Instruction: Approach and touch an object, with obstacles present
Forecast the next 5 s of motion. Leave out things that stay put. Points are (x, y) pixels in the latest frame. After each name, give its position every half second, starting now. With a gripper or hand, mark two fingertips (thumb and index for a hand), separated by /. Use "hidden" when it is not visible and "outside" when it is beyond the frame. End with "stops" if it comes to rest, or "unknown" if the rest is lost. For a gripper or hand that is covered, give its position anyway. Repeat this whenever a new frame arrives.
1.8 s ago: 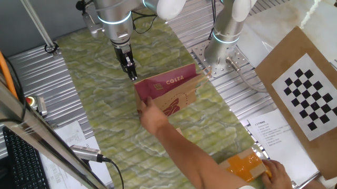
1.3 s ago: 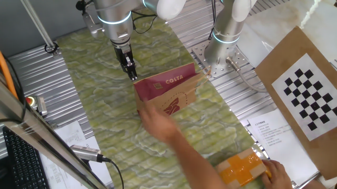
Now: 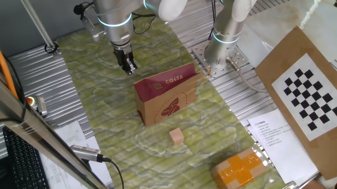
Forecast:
gripper: (128, 73)/(127, 71) (127, 72)/(127, 72) (125, 73)/(125, 73) (117, 78)/(117, 78) (110, 85)/(110, 85) (110, 101)/(110, 101) (112, 112)/(112, 112) (114, 115)/(114, 115) (114, 114)/(114, 114) (115, 115)/(115, 115) (123, 130)/(123, 130)

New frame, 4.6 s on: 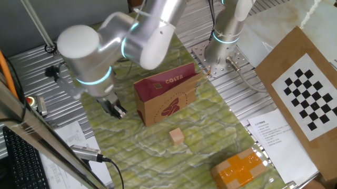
small yellow object: hidden hidden hidden hidden hidden hidden (280, 185) (256, 186) hidden hidden hidden
hand on the right: outside outside outside outside outside outside (287, 188)/(282, 181) (280, 182)/(280, 169) (272, 178)/(271, 161) (265, 175)/(261, 155) (261, 174)/(256, 152)
gripper: (116, 116)/(116, 116) (125, 132)/(125, 132) (131, 140)/(131, 140) (135, 142)/(135, 142) (143, 148)/(143, 148) (146, 148)/(146, 148) (152, 146)/(152, 146) (152, 143)/(152, 143) (152, 142)/(152, 142) (156, 144)/(156, 144) (161, 146)/(161, 146)

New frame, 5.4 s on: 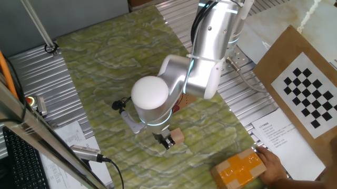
gripper: (164, 142)/(164, 142) (168, 141)/(168, 141) (170, 142)/(170, 142) (172, 141)/(172, 141) (171, 141)/(171, 141) (161, 144)/(161, 144) (157, 143)/(157, 143) (155, 140)/(155, 140) (154, 139)/(154, 139) (149, 136)/(149, 136) (146, 136)/(146, 136)

